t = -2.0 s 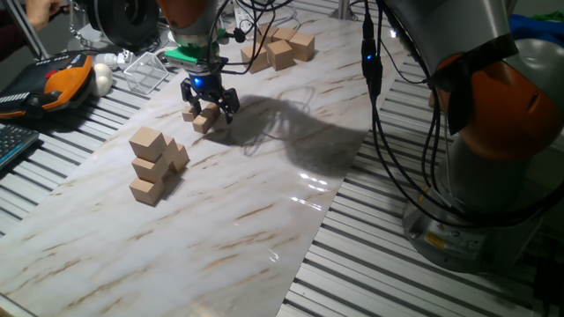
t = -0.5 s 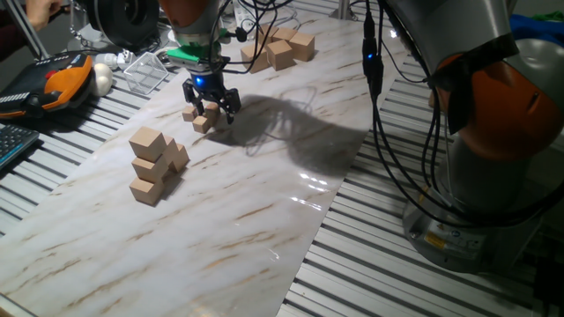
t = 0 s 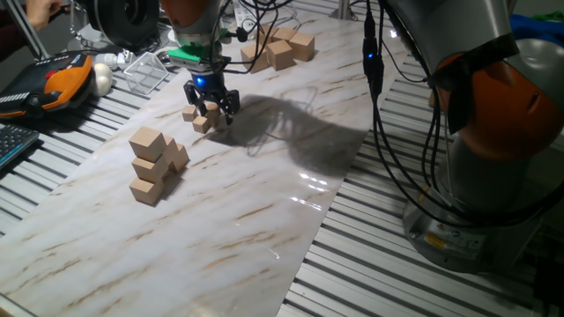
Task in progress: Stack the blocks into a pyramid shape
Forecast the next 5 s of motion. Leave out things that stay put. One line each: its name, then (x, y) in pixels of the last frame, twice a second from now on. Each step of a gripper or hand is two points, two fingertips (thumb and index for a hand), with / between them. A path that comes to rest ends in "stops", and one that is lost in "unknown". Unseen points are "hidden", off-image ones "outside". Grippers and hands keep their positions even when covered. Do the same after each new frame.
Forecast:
small wooden cube: (211, 116) (213, 117) (218, 119) (219, 119) (216, 113) (211, 108) (204, 104) (200, 108) (200, 111) stops
human hand: (55, 11)/(64, 8) (55, 11)/(64, 8) (55, 11)/(64, 8) (55, 11)/(64, 7) (53, 9)/(60, 6) stops
gripper: (205, 116)/(227, 122) (206, 116)/(228, 121) (212, 119)/(226, 122) (215, 119)/(225, 121) (214, 115)/(224, 117) (205, 104)/(215, 107) (199, 102)/(208, 105) (195, 106)/(204, 109) (196, 109)/(205, 112) stops

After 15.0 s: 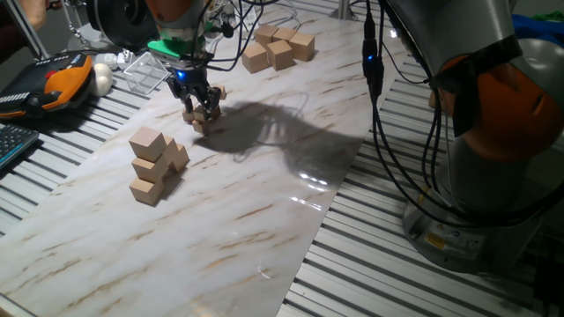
gripper: (190, 110)/(206, 116) (190, 109)/(206, 115) (190, 110)/(206, 115) (191, 110)/(206, 115) (190, 105)/(206, 111) (186, 96)/(203, 101) (186, 87)/(203, 90) (184, 87)/(202, 89) (182, 92)/(200, 93) (180, 97)/(198, 98) (180, 100)/(198, 101)

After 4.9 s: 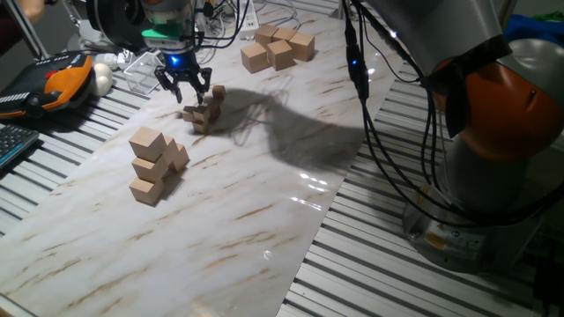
small wooden cube: (189, 114) (189, 114) (189, 114) (189, 114) (189, 114) (189, 114) (189, 114) (189, 114) (189, 111) (191, 103) (195, 93)
gripper: (180, 99)/(198, 100) (180, 102)/(198, 103) (180, 104)/(197, 105) (180, 105)/(197, 107) (179, 106)/(197, 108) (179, 107)/(197, 109) (180, 108)/(197, 110) (183, 109)/(194, 110) (183, 107)/(194, 108) (184, 96)/(195, 98) (188, 87)/(199, 88)

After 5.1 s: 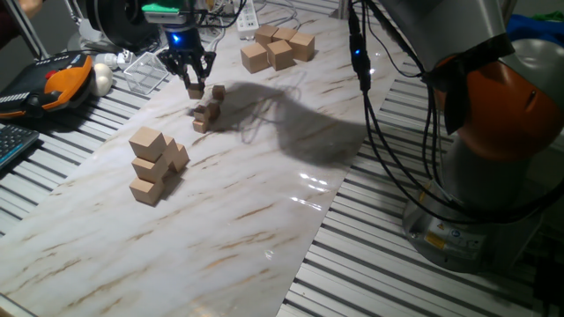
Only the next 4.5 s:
small wooden cube: (196, 91) (200, 90) (203, 91) (205, 95) (207, 99) (208, 101) stops
gripper: (189, 86)/(200, 87) (193, 85)/(204, 86) (196, 86)/(206, 88) (200, 89)/(210, 91) (201, 94)/(211, 96) (202, 96)/(212, 99) stops

